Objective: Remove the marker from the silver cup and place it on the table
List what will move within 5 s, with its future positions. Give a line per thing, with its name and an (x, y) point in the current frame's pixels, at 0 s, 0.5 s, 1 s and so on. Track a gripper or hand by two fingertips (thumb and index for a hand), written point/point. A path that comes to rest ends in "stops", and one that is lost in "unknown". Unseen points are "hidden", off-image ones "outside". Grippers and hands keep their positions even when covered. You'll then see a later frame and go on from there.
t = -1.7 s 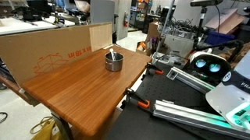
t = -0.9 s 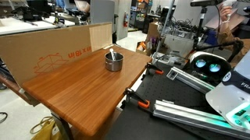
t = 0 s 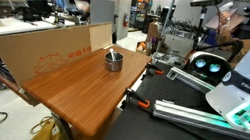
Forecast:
white marker with black cap: (114, 59) (114, 59) (114, 59) (114, 59) (114, 59) (114, 59) (114, 59) (112, 58) (112, 58) (112, 49) (114, 40)
human hand: (223, 12)/(229, 14) (220, 23)/(223, 26) (217, 34)/(217, 37) (215, 44)/(212, 48) outside outside outside outside outside outside (211, 39)/(205, 42)
gripper: outside (160, 5)/(150, 5) (146, 22)/(134, 23) (131, 35)/(116, 34) (125, 43)/(110, 43) (121, 49)/(106, 50) (121, 52)/(106, 55) (113, 54)/(106, 55) (112, 54)/(108, 54) (112, 49)/(108, 50) (115, 34)/(110, 34)

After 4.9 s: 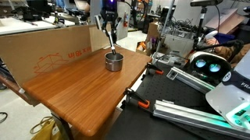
white marker with black cap: (112, 43) (121, 32) (125, 35) (122, 42) (119, 49) (119, 48) (120, 47) (122, 49) stops
human hand: (212, 39)/(206, 42) (209, 41)/(203, 45) (208, 49)/(203, 51) outside outside outside outside outside outside outside outside
gripper: (113, 38)/(108, 38) (122, 28)/(118, 27) (127, 31)/(123, 31) (123, 40)/(120, 40) (120, 46)/(117, 46) (120, 47)/(117, 48) (122, 48)/(118, 48) (125, 46)/(115, 47) (125, 45)/(114, 47) (123, 42)/(112, 43) (125, 37)/(113, 37)

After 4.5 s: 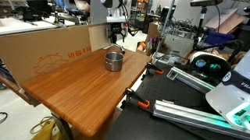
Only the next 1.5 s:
gripper: (123, 42)/(112, 43) (125, 37)/(113, 38) (130, 32)/(117, 31) (131, 32)/(118, 31)

